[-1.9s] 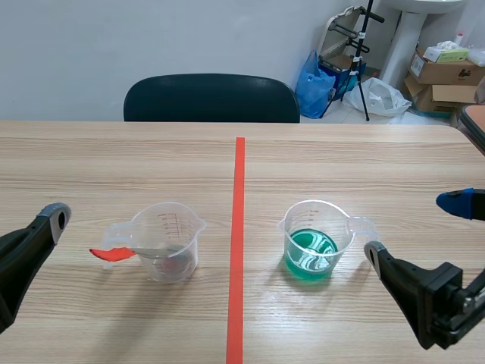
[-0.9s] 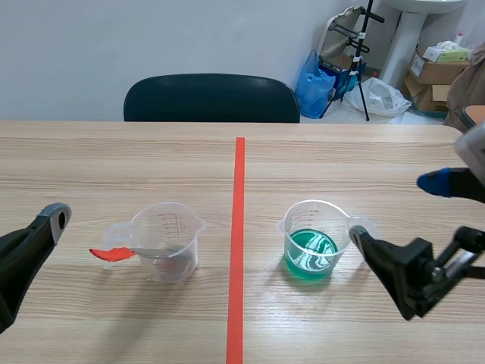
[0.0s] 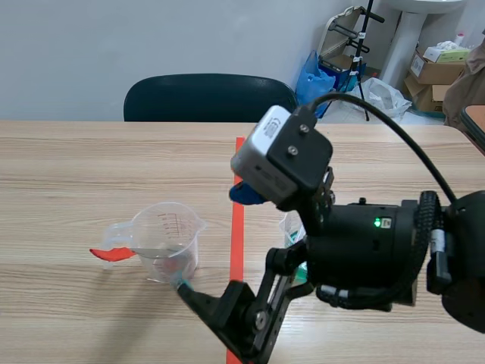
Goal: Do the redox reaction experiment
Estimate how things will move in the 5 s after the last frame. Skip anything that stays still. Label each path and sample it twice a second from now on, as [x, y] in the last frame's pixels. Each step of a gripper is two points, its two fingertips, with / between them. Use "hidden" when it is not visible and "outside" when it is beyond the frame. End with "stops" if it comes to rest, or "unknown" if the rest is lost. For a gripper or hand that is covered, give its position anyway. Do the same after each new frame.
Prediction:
metal strip with red tape tab: [152, 259] [152, 259] [152, 259] [152, 259] [152, 259] [152, 259] [153, 253] [154, 246] [153, 237] [153, 217] [152, 195]
robot's right gripper: [177, 290]/[228, 204] [154, 323]/[203, 223] [132, 299]/[183, 207] [109, 294]/[162, 208] [95, 263]/[153, 183] [98, 268]/[156, 190] [115, 236]/[139, 206] [121, 222]/[128, 212] [125, 204]/[126, 203] [134, 193]/[134, 192] [130, 140]/[131, 140]

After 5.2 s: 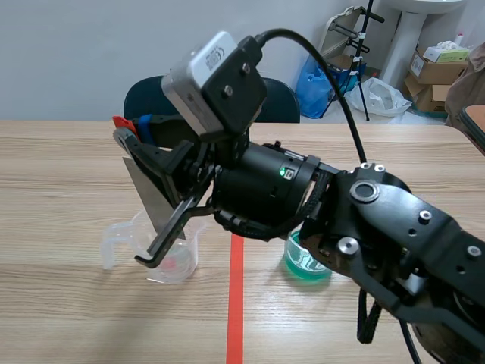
metal strip with red tape tab: [152, 186] [155, 170] [156, 156] [152, 149] stops
robot's right gripper: [126, 123]/[127, 122] [132, 76]/[133, 75] [137, 79]/[138, 78] [136, 72]/[137, 71] [135, 68]/[136, 67] stops

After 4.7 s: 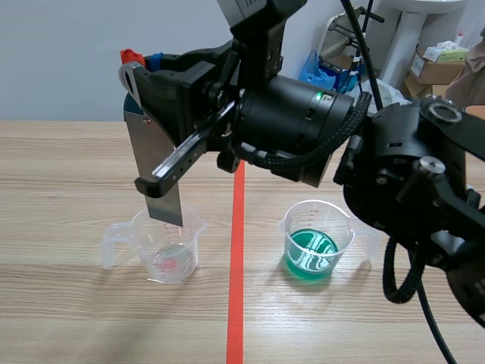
metal strip with red tape tab: [152, 149] [152, 149] [152, 149] [165, 147] [186, 145] [231, 132] [298, 126] [326, 144] [333, 147] [339, 149] [340, 150]
robot's right gripper: [135, 67]/[136, 67] [135, 67]/[136, 67] [135, 67]/[136, 67] [135, 64]/[135, 64] [161, 72]/[162, 71] [249, 50]/[249, 49] [331, 51]/[331, 51] [351, 69]/[351, 69] [361, 72]/[361, 71] stops

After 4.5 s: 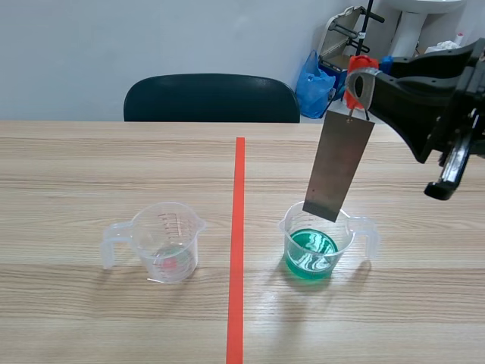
robot's left gripper: outside outside outside outside outside outside outside outside outside [75, 194]/[75, 194] [212, 207]/[212, 207]

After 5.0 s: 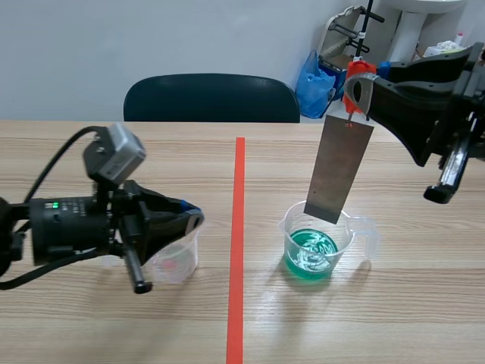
robot's left gripper: [212, 207]/[212, 207] [276, 174]/[276, 174] [269, 181]/[269, 181] [269, 182]/[269, 182] [269, 182]/[269, 182] [171, 169]/[171, 169] outside outside outside outside outside

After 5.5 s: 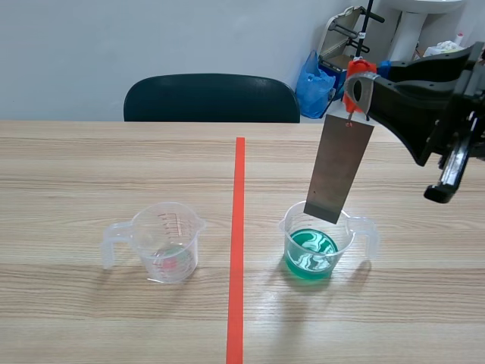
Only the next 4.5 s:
metal strip with red tape tab: [339, 152] [339, 152] [339, 152] [339, 152] [339, 152] [340, 155] [336, 166] [330, 189] [329, 207] [326, 211]
robot's right gripper: [359, 77]/[359, 76] [359, 77]/[359, 76] [359, 77]/[359, 76] [359, 77]/[359, 76] [359, 77]/[359, 76] [359, 78]/[359, 77] [346, 99]/[347, 99] [341, 132]/[342, 132] [336, 163]/[337, 163] [334, 165]/[334, 164]

